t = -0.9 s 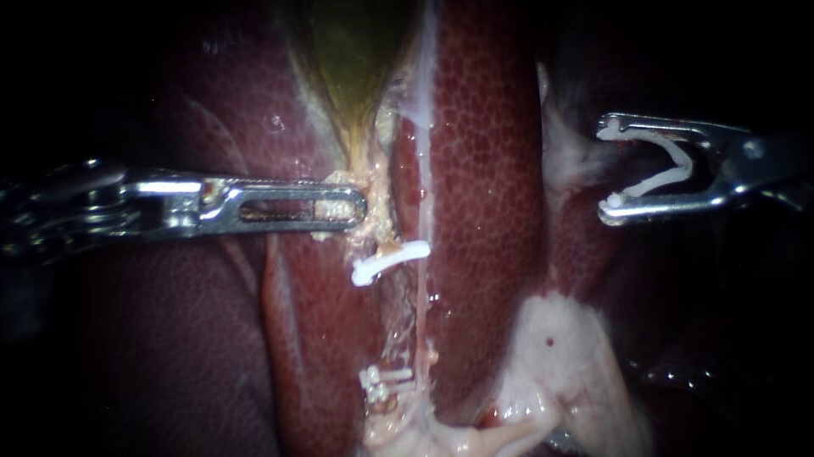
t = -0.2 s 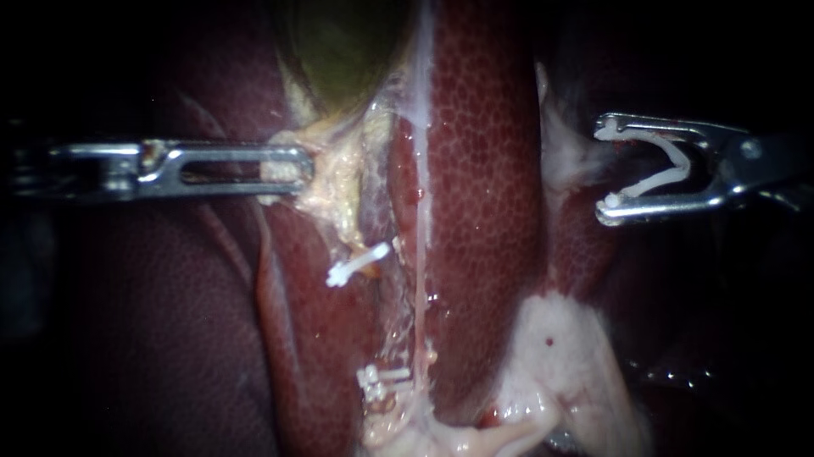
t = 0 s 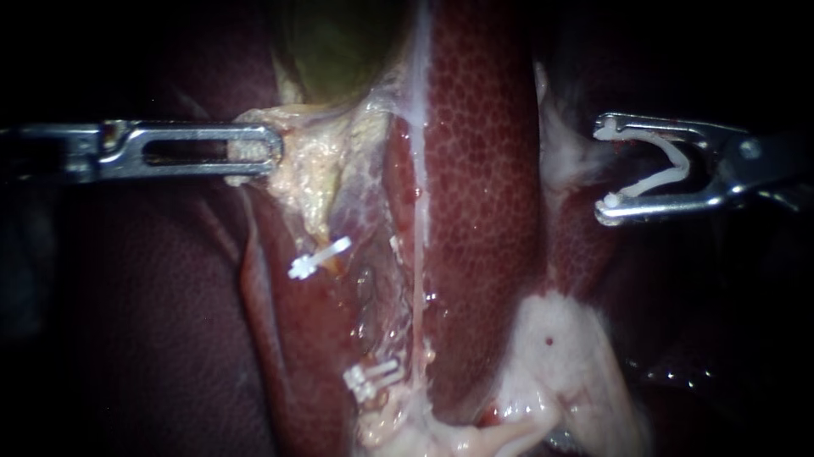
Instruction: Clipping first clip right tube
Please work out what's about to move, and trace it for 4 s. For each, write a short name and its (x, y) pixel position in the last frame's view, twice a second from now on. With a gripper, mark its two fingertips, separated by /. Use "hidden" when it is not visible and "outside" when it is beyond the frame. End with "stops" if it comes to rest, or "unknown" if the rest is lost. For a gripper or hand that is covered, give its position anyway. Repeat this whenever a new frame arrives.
white V-shaped surgical clip: (650, 166) (646, 168) (585, 209) (537, 260) (488, 311) (455, 330) (428, 343) (413, 353) (403, 348)
right gripper: (596, 127)/(598, 215) (593, 128)/(595, 216) (538, 171)/(537, 255) (493, 226)/(494, 304) (449, 281)/(451, 352) (420, 303)/(422, 368) (395, 320)/(396, 378) (379, 341)/(386, 382) (366, 350)/(370, 362)

